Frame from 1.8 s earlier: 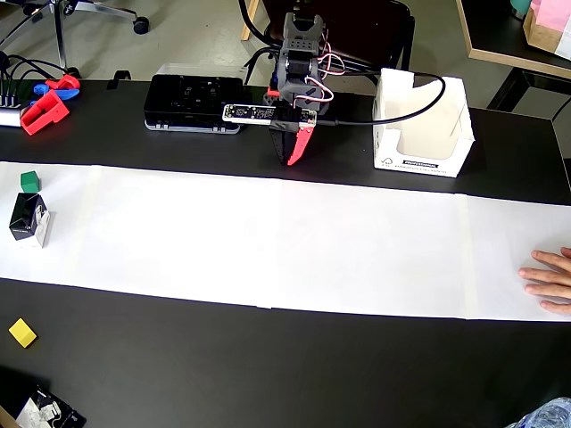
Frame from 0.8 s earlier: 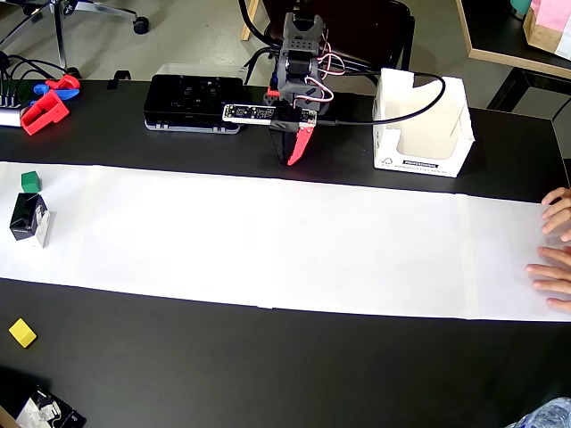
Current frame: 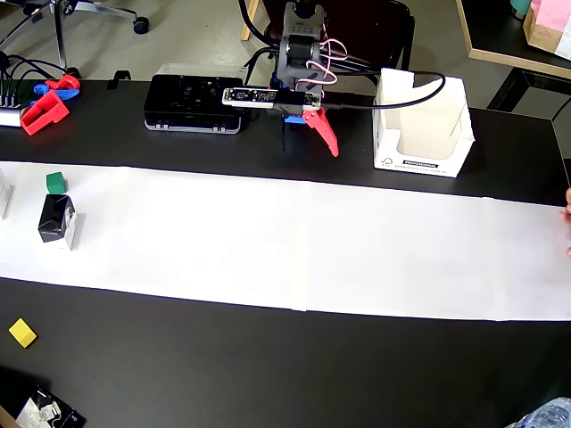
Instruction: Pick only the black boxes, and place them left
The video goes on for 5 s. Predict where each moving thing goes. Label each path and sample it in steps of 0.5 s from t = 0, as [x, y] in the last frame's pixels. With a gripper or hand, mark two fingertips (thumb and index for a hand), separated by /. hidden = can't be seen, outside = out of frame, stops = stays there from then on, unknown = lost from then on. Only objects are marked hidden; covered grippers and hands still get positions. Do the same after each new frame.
black and white box: [58, 222] [77, 224] [96, 225] [116, 226] [135, 228] [153, 229] [183, 232] [199, 234] [260, 228] [359, 169] [413, 104]
black and white box: [1, 193] [10, 194] [24, 195] [41, 197] [57, 198] [73, 199] [102, 201] [112, 202] [125, 202] [143, 204] [161, 206]
black and white box: hidden hidden hidden hidden hidden [2, 232] [15, 233] [26, 234] [37, 235] [55, 236] [69, 238]
green cube: [56, 183] [74, 184] [92, 185] [110, 186] [128, 187] [145, 188] hidden hidden [199, 193] [218, 193] [234, 196]
orange cube: hidden hidden hidden hidden hidden [7, 185] [29, 186] [40, 186] [51, 187] [67, 189] [81, 190]
yellow cube: hidden hidden [1, 250] [9, 250] [23, 252] [37, 253] [62, 256] [77, 257] [88, 259] [107, 260] [123, 262]
hand on the left: outside outside outside outside outside [569, 223]/[556, 232] outside [558, 225]/[551, 244] [569, 218]/[557, 226] outside outside
hand on the right: [568, 253]/[561, 216] [568, 252]/[556, 190] [566, 250]/[559, 201] [566, 242]/[562, 208] [568, 231]/[563, 206] [569, 220]/[564, 204] [567, 218]/[553, 182] [569, 218]/[560, 197] outside outside outside
gripper: [287, 154]/[336, 161] [265, 133]/[323, 144] [226, 127]/[288, 144] [193, 128]/[255, 152] [162, 157]/[225, 177] [145, 186]/[208, 203] [153, 222]/[214, 233] [193, 254]/[216, 258] [260, 234]/[278, 241] [351, 185]/[370, 190] [422, 121]/[442, 118]

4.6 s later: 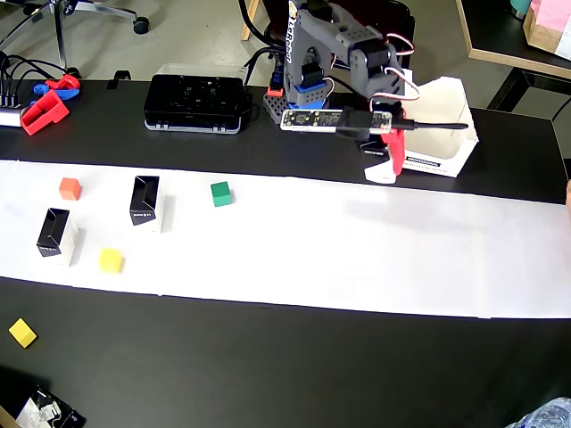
black and white box: [378, 157] [421, 91] [429, 104] [436, 116] [439, 121] stops
black and white box: [147, 204] [164, 206] [178, 207] [192, 208] [206, 210] [222, 211] [235, 213] [246, 214] [258, 215] [276, 206] [298, 189]
black and white box: [58, 236] [72, 238] [86, 240] [100, 241] [114, 243] [128, 244] [141, 246] [151, 247] [164, 249] [179, 250] [194, 251]
green cube: [221, 193] [237, 196] [252, 197] [266, 198] [281, 200] [295, 201] [308, 203] [318, 204] [330, 205] [343, 206] [358, 206]
orange cube: [70, 189] [84, 190] [97, 191] [110, 192] [123, 193] [136, 195] [149, 196] [157, 197] [169, 198] [183, 199] [197, 200]
yellow cube: [111, 260] [126, 262] [141, 264] [156, 265] [170, 267] [185, 269] [199, 271] [209, 272] [222, 273] [237, 274] [253, 276]
gripper: [373, 172]/[392, 175] [427, 112]/[447, 108] [426, 97]/[445, 93] [420, 106]/[464, 103] [427, 101]/[475, 83] [378, 107]/[432, 87] [289, 114]/[353, 118] [243, 157]/[306, 171] [234, 189]/[295, 200] [245, 215]/[304, 223] [267, 226]/[286, 229]

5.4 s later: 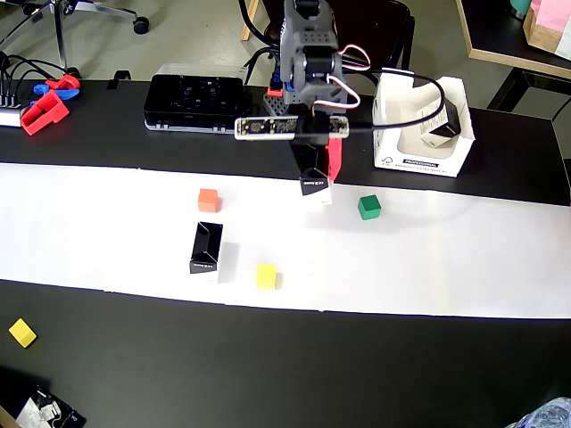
black and white box: [315, 176] [383, 108] [408, 78] [415, 84] [406, 109] [401, 115] stops
black and white box: [207, 252] [217, 254] [228, 254] [242, 255] [255, 256] [271, 258] [283, 258] [297, 261] [312, 261] [327, 263] [342, 265]
green cube: [369, 207] [378, 208] [389, 209] [402, 210] [412, 211] [425, 213] [437, 214] [448, 215] [460, 216] [472, 217] [484, 218]
orange cube: [209, 201] [218, 201] [229, 202] [242, 202] [252, 204] [266, 206] [279, 206] [291, 208] [304, 209] [319, 210] [333, 211]
yellow cube: [266, 276] [276, 277] [289, 278] [303, 279] [314, 280] [329, 282] [343, 283] [355, 285] [369, 285] [384, 286] [399, 287]
gripper: [307, 182]/[326, 185] [381, 120]/[400, 113] [409, 81]/[425, 72] [407, 89]/[424, 86] [411, 92]/[460, 85] [412, 94]/[466, 76] [374, 95]/[436, 75] [314, 117]/[382, 117] [285, 177]/[353, 188] [280, 217]/[347, 227] [292, 254]/[357, 264]

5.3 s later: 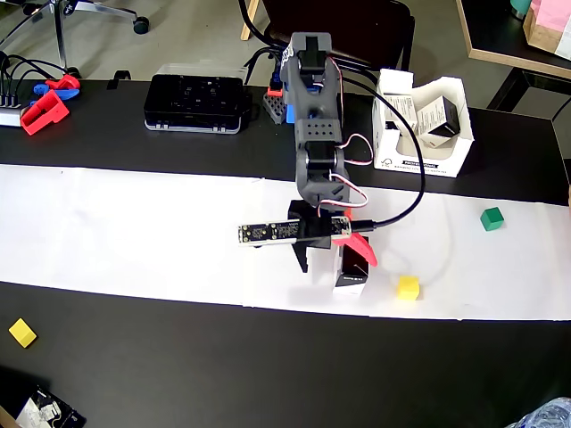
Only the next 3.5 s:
black and white box: [352, 266] [342, 239] [355, 184] [424, 120] [429, 56] [429, 89] [410, 106] [410, 105]
green cube: [492, 218] [503, 220] [515, 222] [527, 223] [540, 224] [549, 225] [560, 226] [566, 227]
orange cube: [342, 211] hidden [368, 200] [382, 202] [397, 204] [409, 205] [423, 207] [433, 208]
yellow cube: [408, 287] [422, 289] [436, 290] [451, 291] [466, 292] [476, 292] [492, 294] [501, 294]
gripper: [310, 268]/[374, 276] [335, 281]/[356, 283] [352, 212]/[374, 212] [427, 147]/[448, 138] [436, 82]/[455, 73] [425, 107]/[445, 105] [423, 98]/[477, 85] [391, 94]/[398, 91]

